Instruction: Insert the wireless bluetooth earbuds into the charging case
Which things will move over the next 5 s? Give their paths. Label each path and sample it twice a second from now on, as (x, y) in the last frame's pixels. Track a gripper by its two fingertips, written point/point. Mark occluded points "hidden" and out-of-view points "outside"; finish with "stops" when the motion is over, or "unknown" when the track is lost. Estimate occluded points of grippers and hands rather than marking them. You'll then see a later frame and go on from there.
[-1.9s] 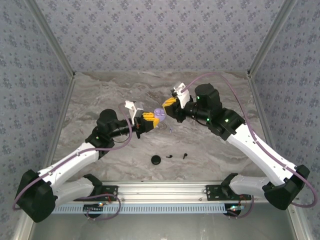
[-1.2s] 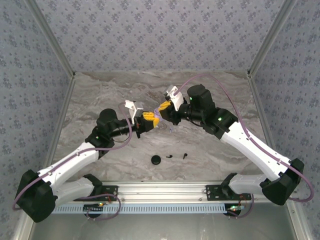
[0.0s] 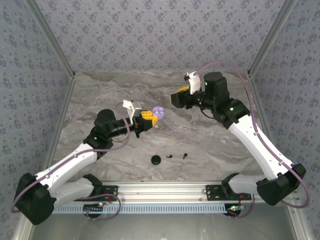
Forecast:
purple charging case: (158, 113) (153, 116) (151, 118) (151, 118) (151, 118) (153, 116) (157, 115) stops
purple earbud: (158, 112) (153, 114) (150, 116) (150, 116) (150, 116) (152, 115) (156, 113) stops
robot's left gripper: (156, 116)/(157, 117) (150, 119)/(151, 121) (149, 121)/(150, 122) (149, 121)/(150, 122) (149, 121)/(150, 122) (150, 120)/(151, 121) (155, 118)/(156, 119) (156, 116)/(157, 118) stops
robot's right gripper: (170, 96)/(178, 92) (170, 118)/(179, 118) (167, 126)/(175, 125) (169, 129)/(174, 129) (170, 129)/(174, 129) (171, 112)/(175, 112) (170, 102)/(174, 101) (162, 103)/(165, 103) (160, 107)/(164, 107) stops

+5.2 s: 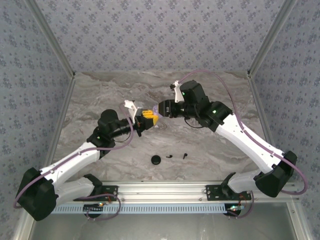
robot's left gripper: (156, 115)/(157, 116) (156, 114)/(157, 115) (157, 114)/(158, 115) (157, 113)/(158, 115) (157, 114)/(158, 115) (158, 114)/(158, 115) (154, 115)/(156, 116) (153, 117)/(154, 117) (154, 120)/(156, 120) (151, 119)/(156, 119) (143, 104)/(151, 105)
robot's right gripper: (159, 108)/(165, 107) (155, 106)/(164, 105) (150, 109)/(158, 108) (154, 109)/(161, 107) (156, 111)/(163, 108) (156, 111)/(164, 108) (174, 104)/(186, 103) (193, 111)/(209, 114) (199, 110)/(213, 114) (196, 113)/(209, 119) (185, 127)/(200, 120)

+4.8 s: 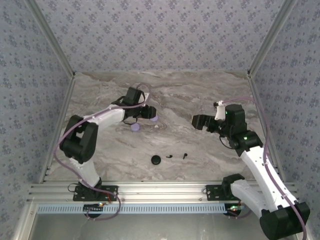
robot's left gripper: (148, 113)/(155, 113) (125, 104)/(136, 104) (105, 114)/(118, 111) (104, 117)/(117, 113) (104, 117)/(117, 114) (105, 118)/(118, 114) (118, 120)/(128, 119) (138, 123)/(144, 124) (148, 124)/(153, 124) (152, 122)/(155, 123) (154, 123)/(155, 123)
robot's right gripper: (193, 119)/(208, 120) (172, 145)/(181, 128) (156, 159)/(163, 142) (153, 164)/(161, 148) (155, 165)/(161, 154) (155, 162)/(159, 155) (158, 142)/(162, 134) (159, 126)/(162, 117) (157, 127)/(159, 118) stops

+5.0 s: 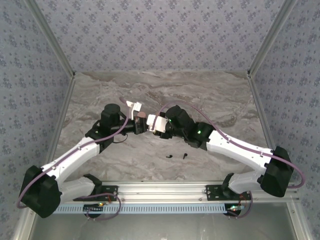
black charging case: hidden hidden (152, 115) (152, 118) (153, 119) (153, 121) stops
robot's left gripper: (154, 123)/(155, 123) (152, 120)/(154, 121) (151, 114)/(152, 117) (152, 117)/(153, 120) (152, 120)/(153, 123) (152, 121)/(153, 123) (151, 121)/(152, 124) stops
robot's right gripper: (154, 127)/(157, 117) (161, 127)/(168, 110) (163, 123)/(168, 109) (157, 121)/(160, 111) (156, 125)/(157, 115) (156, 123)/(157, 113) (155, 125)/(155, 115) (155, 124)/(155, 119) stops

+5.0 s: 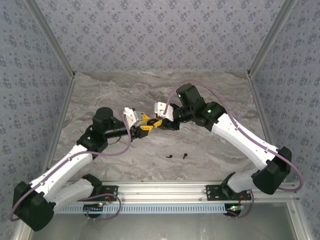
black charging case: (153, 122) (153, 122) (153, 122) (153, 121) (153, 120) (151, 121) (147, 122) (143, 122) stops
robot's left gripper: (150, 120)/(153, 127) (151, 121)/(153, 126) (152, 122)/(153, 125) (152, 122)/(153, 125) (151, 122)/(153, 124) (152, 122)/(153, 125) (146, 126)/(148, 128) (143, 125)/(144, 127) stops
robot's right gripper: (155, 124)/(155, 119) (155, 125)/(155, 119) (155, 126)/(156, 116) (155, 124)/(157, 113) (157, 121)/(159, 110) (160, 116)/(163, 105) (174, 129)/(182, 125) (170, 151)/(178, 150) (167, 154)/(174, 153) (169, 156)/(174, 155) (170, 156)/(174, 156)

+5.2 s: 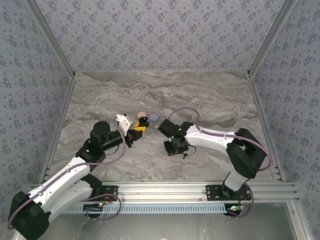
black charging case: (143, 122) (150, 125) (154, 125) (154, 125) (154, 124) (154, 124) (154, 124) (155, 125) hidden hidden hidden
robot's left gripper: (143, 125)/(145, 127) (149, 129)/(151, 131) (154, 127)/(155, 129) (154, 126)/(156, 128) (155, 125)/(156, 127) (155, 125)/(157, 127) stops
robot's right gripper: (171, 152)/(174, 152) (168, 120)/(171, 118) (163, 120)/(166, 117) (159, 122)/(162, 119) (159, 122)/(162, 119) (158, 119)/(160, 115) (157, 121)/(159, 118) (156, 122)/(158, 119) (158, 122)/(160, 118) (160, 122)/(161, 118) (160, 120)/(161, 115)

